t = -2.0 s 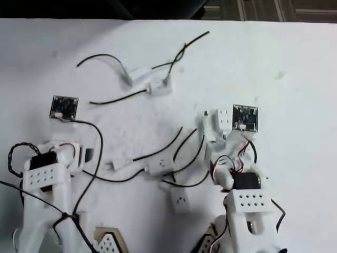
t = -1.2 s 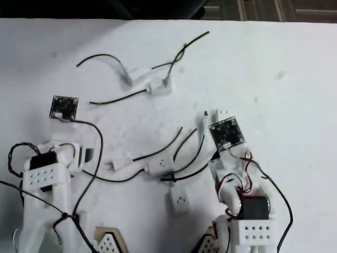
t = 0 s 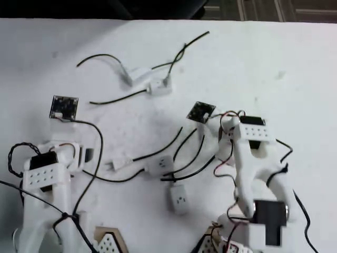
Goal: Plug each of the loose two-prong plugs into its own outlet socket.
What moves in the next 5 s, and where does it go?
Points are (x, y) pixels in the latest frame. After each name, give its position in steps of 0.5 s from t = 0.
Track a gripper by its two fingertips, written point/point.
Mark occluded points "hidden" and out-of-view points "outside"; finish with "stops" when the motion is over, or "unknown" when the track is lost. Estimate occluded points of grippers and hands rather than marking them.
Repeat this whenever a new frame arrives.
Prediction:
white two-prong plug with curved black cord: (222, 147) (221, 148) hidden hidden hidden hidden hidden hidden (210, 140) hidden hidden
left gripper: (88, 155)/(74, 154) (88, 155)/(74, 154) (88, 155)/(74, 154) (88, 155)/(74, 154) (88, 155)/(74, 154) (88, 155)/(74, 154) (89, 155)/(74, 154) (92, 154)/(77, 152) (105, 155)/(90, 149) (128, 162)/(115, 153) (141, 159)/(128, 148)
right gripper: (222, 160)/(215, 147) (222, 157)/(215, 147) (209, 164)/(203, 154) (201, 171)/(196, 160) (199, 170)/(194, 161) (199, 166)/(198, 159) (200, 162)/(204, 156) (202, 154)/(209, 150) (207, 140)/(215, 139) (219, 137)/(226, 138) (225, 135)/(233, 137)

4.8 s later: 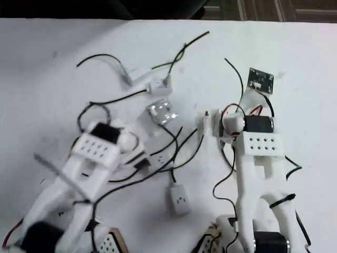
white outlet socket with black cord: (158, 163) (155, 155) (152, 148) (153, 149) hidden hidden hidden hidden hidden (147, 141) (144, 140)
left gripper: (142, 167)/(130, 155) (140, 148)/(126, 138) (137, 130)/(123, 120) (157, 154)/(143, 140) (160, 160)/(147, 145) (161, 162)/(150, 147) (157, 153)/(146, 140) (143, 140)/(130, 130) (124, 129)/(107, 122) (117, 141)/(101, 132) (113, 142)/(95, 134)

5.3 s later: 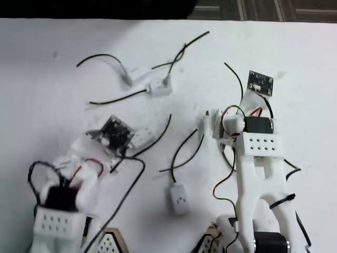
white two-prong plug with curved black cord: hidden hidden (168, 118) (155, 120) (141, 121) (140, 122) (138, 121) (135, 133) (134, 145) (140, 143) (152, 128)
left gripper: (111, 138)/(92, 131) (111, 140)/(94, 132) (84, 150)/(69, 147) (81, 160)/(66, 158) (83, 163)/(68, 160) (83, 163)/(68, 160) (84, 145)/(69, 144) (106, 130)/(89, 129) (128, 121)/(109, 119) (128, 130)/(109, 126) (85, 143)/(67, 144)
right gripper: (225, 137)/(233, 138) (214, 132)/(222, 132) (172, 121)/(182, 118) (148, 120)/(160, 116) (135, 120)/(146, 115) (135, 121)/(146, 117) (131, 120)/(142, 115) (128, 132)/(139, 126) (127, 144)/(138, 137) (131, 141)/(142, 135) (142, 128)/(152, 123)

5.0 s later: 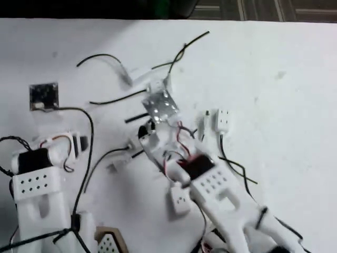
white two-prong plug with curved black cord: (152, 128) hidden hidden hidden hidden hidden hidden hidden (146, 94) stops
white outlet socket with black cord: (141, 138) (141, 138) (141, 138) (142, 139) (143, 139) (143, 140) (141, 133) (137, 100) (141, 104) stops
left gripper: (85, 143)/(67, 144) (90, 158)/(74, 158) (91, 159)/(75, 158) (91, 159)/(75, 159) (91, 160)/(75, 159) (91, 160)/(75, 159) (91, 160)/(75, 159) (91, 160)/(75, 159) (92, 162)/(76, 161) (79, 159)/(64, 161) (71, 157)/(56, 160)
right gripper: (142, 128)/(152, 123) (140, 130)/(150, 125) (143, 126)/(153, 121) (143, 128)/(153, 123) (144, 130)/(153, 126) (144, 131)/(153, 126) (142, 124)/(151, 120) (137, 91)/(146, 87) (141, 99)/(153, 94) (133, 135)/(144, 127) (118, 158)/(129, 152)

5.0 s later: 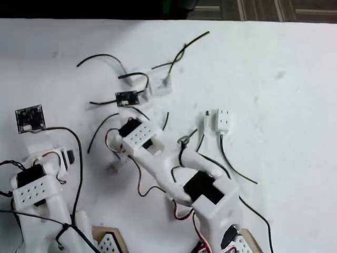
white two-prong plug with slightly bent black cord: (121, 164) (128, 168) (135, 167) (136, 168) (136, 170) hidden hidden hidden (143, 168) (164, 161) (195, 168)
right gripper: (118, 158)/(129, 152) (123, 159)/(135, 153) (164, 126)/(177, 124) (148, 147)/(161, 142) (133, 167)/(145, 159) (124, 172)/(139, 164) (118, 172)/(134, 165) (116, 173)/(134, 167) (134, 168)/(145, 163) (158, 161)/(168, 156) (190, 170)/(199, 164)

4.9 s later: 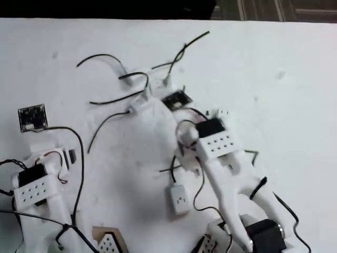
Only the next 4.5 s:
white two-prong plug with slightly bent black cord: (194, 164) (202, 186) (204, 189) (204, 190) hidden (235, 141) (244, 140) (256, 140) stops
left gripper: (73, 156)/(57, 159) (73, 156)/(57, 159) (73, 156)/(57, 159) (74, 156)/(59, 158) (89, 157)/(72, 157) (124, 160)/(106, 153) (158, 161)/(142, 151) (178, 172)/(163, 162) (179, 180)/(167, 171) (174, 178)/(164, 170)
right gripper: (189, 166)/(197, 160) (196, 187)/(205, 181) (198, 190)/(207, 184) (199, 183)/(208, 177) (211, 160)/(222, 158) (228, 142)/(241, 145) (237, 142)/(250, 146) (249, 141)/(262, 147) stops

